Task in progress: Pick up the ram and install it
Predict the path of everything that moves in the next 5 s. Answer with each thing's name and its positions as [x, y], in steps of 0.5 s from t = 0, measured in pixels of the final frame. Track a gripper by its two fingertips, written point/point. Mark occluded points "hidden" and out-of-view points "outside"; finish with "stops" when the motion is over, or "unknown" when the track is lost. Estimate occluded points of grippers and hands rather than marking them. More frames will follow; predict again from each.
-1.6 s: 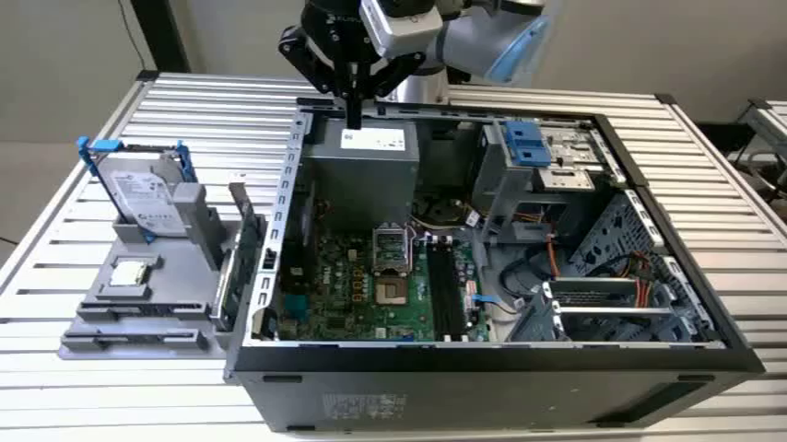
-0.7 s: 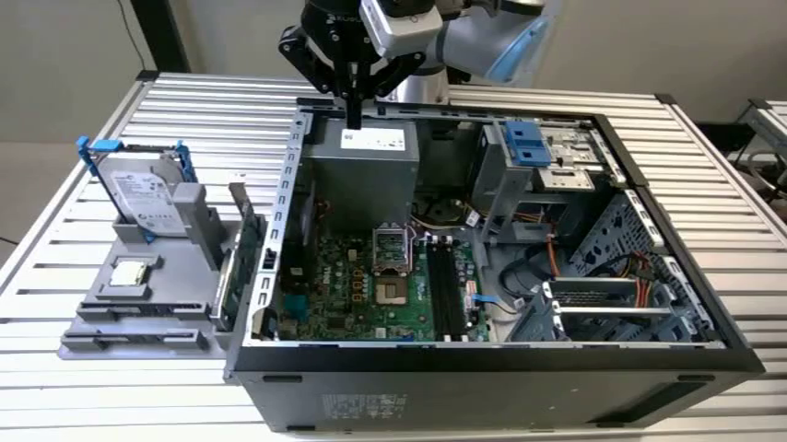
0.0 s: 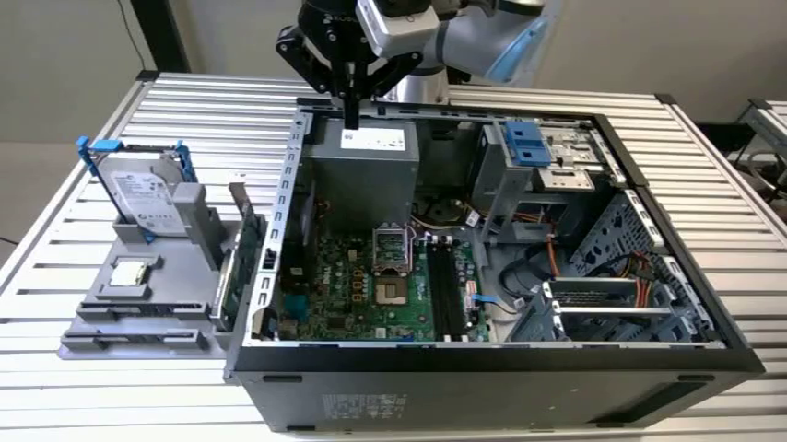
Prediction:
gripper: [351, 125]/[351, 125] [343, 124]/[343, 124] [334, 124]/[334, 124] [325, 124]/[325, 124] [316, 124]/[316, 124] [305, 123]/[305, 123] [295, 123]/[295, 123] [286, 123]/[286, 123] [277, 122]/[277, 122] [268, 122]/[268, 122] [257, 122]/[257, 122]

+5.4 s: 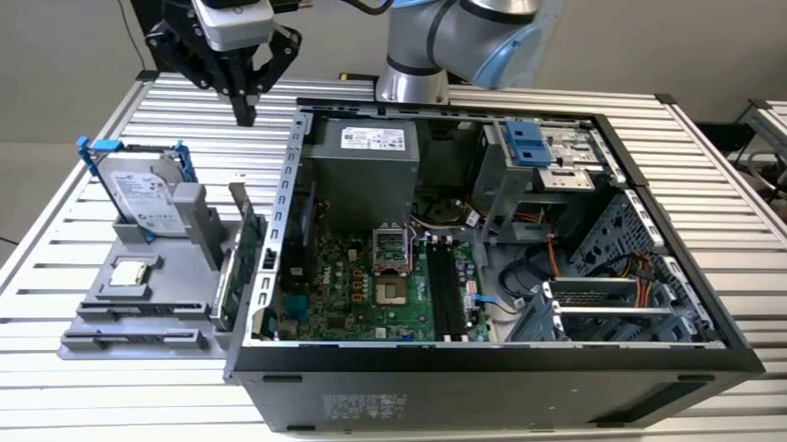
gripper: [248, 122]/[248, 122] [237, 121]/[237, 121] [227, 121]/[227, 121] [217, 121]/[217, 121] [205, 120]/[205, 120] [192, 120]/[192, 120] [179, 120]/[179, 120] [168, 120]/[168, 120] [156, 119]/[156, 119] [143, 119]/[143, 119] [131, 119]/[131, 119]

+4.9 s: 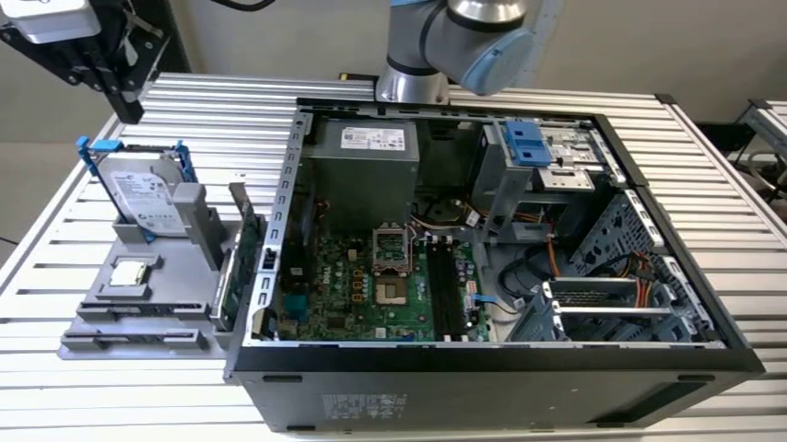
gripper: [133, 119]/[133, 119] [121, 118]/[121, 118] [109, 118]/[109, 118] [98, 118]/[98, 118] [93, 118]/[93, 118] [93, 118]/[93, 118] [91, 120]/[91, 120] [89, 124]/[89, 124] [86, 128]/[86, 128] [84, 132]/[84, 132] [82, 136]/[82, 136]

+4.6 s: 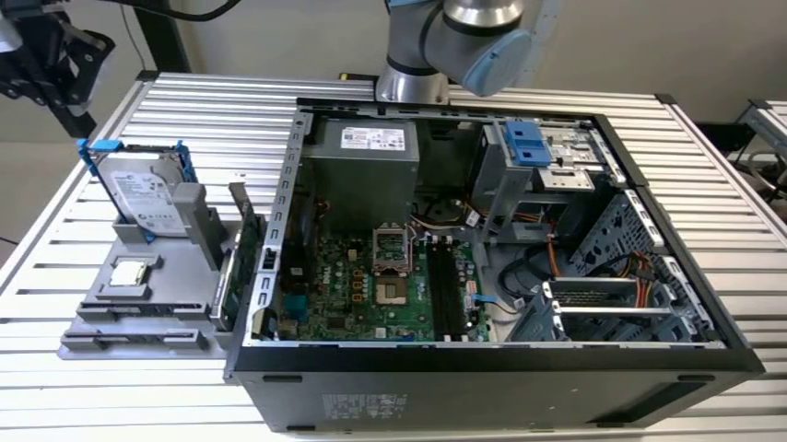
gripper: [83, 133]/[83, 133] [82, 137]/[82, 137] [80, 141]/[80, 141] [76, 146]/[76, 146] [73, 151]/[73, 151] [71, 155]/[71, 155] [67, 160]/[67, 160] [63, 167]/[63, 167] [57, 175]/[57, 175] [52, 182]/[52, 182] [48, 189]/[48, 189]

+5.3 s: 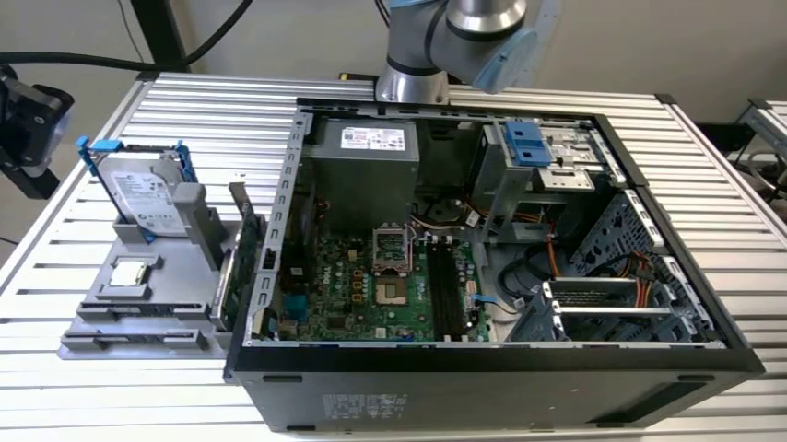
gripper: [45, 193]/[45, 193] [40, 200]/[40, 200] [37, 204]/[37, 204] stops

